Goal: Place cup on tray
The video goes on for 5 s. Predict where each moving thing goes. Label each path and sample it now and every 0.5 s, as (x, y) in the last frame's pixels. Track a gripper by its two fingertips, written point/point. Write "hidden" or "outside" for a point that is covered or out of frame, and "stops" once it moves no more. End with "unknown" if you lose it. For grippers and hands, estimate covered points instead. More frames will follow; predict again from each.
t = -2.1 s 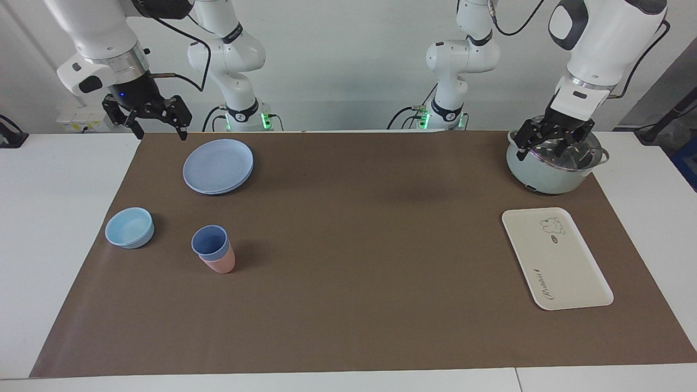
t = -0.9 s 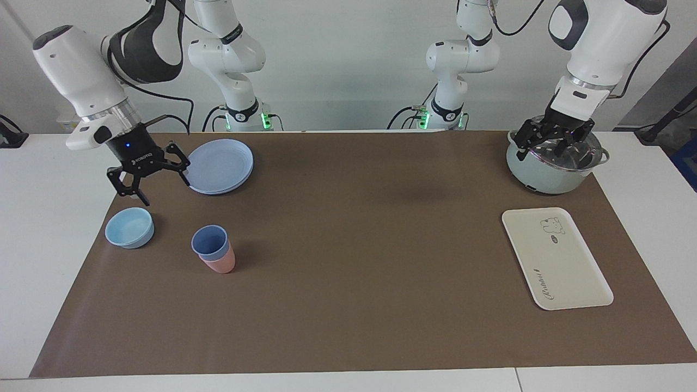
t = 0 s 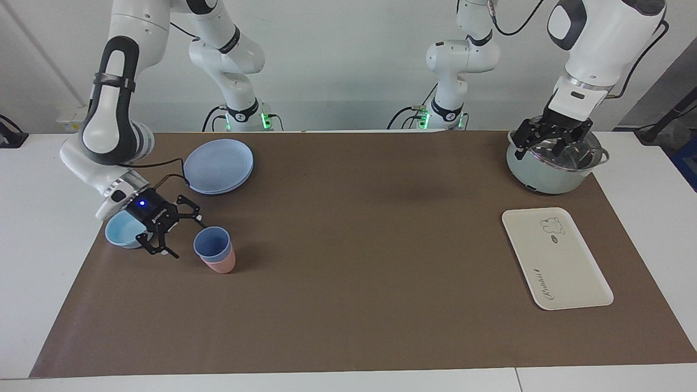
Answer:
blue cup: (215, 248) (215, 248) (215, 248) (215, 248) (217, 249) (222, 241) (258, 201) (303, 186) (326, 173) stops
pink cup: (217, 255) (218, 256) (218, 256) (219, 256) (221, 257) (224, 248) (255, 206) (294, 190) (313, 179) stops
robot's left gripper: (520, 157)/(555, 153) (515, 150)/(551, 147) (515, 148)/(551, 146) (515, 148)/(551, 146) (517, 148)/(553, 146) (515, 148)/(550, 146) (489, 146)/(521, 149) (418, 168)/(440, 174) (366, 187)/(383, 192) (341, 175)/(356, 181) (345, 178)/(347, 179)
robot's right gripper: (180, 257)/(206, 231) (192, 264)/(216, 237) (197, 262)/(220, 236) (209, 267)/(232, 241) (215, 268)/(236, 245) (216, 264)/(240, 240) (248, 224)/(271, 200) (296, 202)/(318, 181) (314, 190)/(334, 171) stops

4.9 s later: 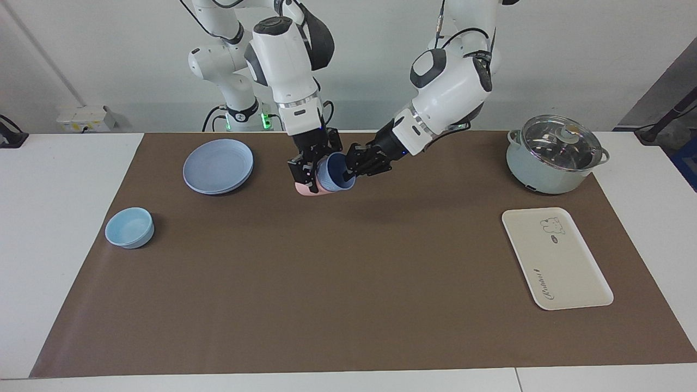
blue cup: (330, 174) (334, 175) (442, 193) (546, 206) (589, 218) (582, 234) (574, 244) (575, 246) stops
pink cup: (318, 180) (319, 180) (311, 183) (264, 204) (237, 232) (222, 254) (209, 263) stops
robot's left gripper: (344, 178)/(346, 179) (356, 175)/(358, 176) (458, 193)/(460, 193) (573, 206)/(575, 206) (611, 214)/(613, 214) (595, 232)/(597, 231) (589, 241)/(591, 241) (590, 242)/(595, 241) (591, 242)/(606, 240) (571, 223)/(590, 222) (522, 185)/(544, 186)
robot's right gripper: (316, 192)/(335, 174) (316, 193)/(335, 174) (307, 196)/(328, 178) (256, 218)/(284, 197) (227, 252)/(254, 228) (215, 268)/(241, 246) (200, 276)/(223, 253) (203, 276)/(226, 253) (202, 276)/(228, 250) (192, 269)/(220, 242) (179, 241)/(208, 213)

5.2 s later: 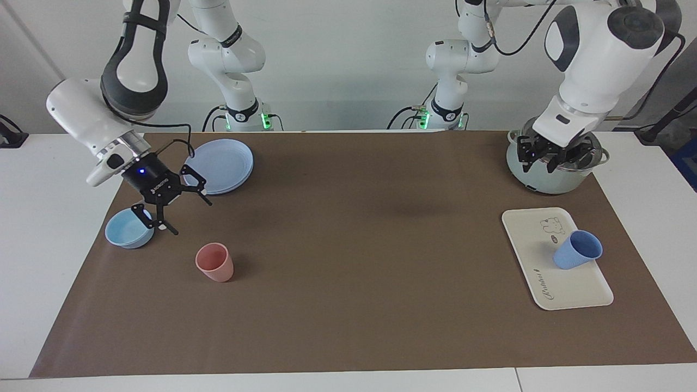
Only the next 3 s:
robot's left gripper: (526, 170)/(549, 170) (551, 153)/(574, 152) (549, 158)/(575, 157) (533, 163)/(558, 162) (514, 163)/(538, 163) (511, 150)/(537, 152) (513, 143)/(550, 144)
robot's right gripper: (179, 233)/(210, 207) (185, 211)/(222, 197) (153, 164)/(195, 160) (135, 138)/(178, 136) (137, 139)/(179, 137) stops

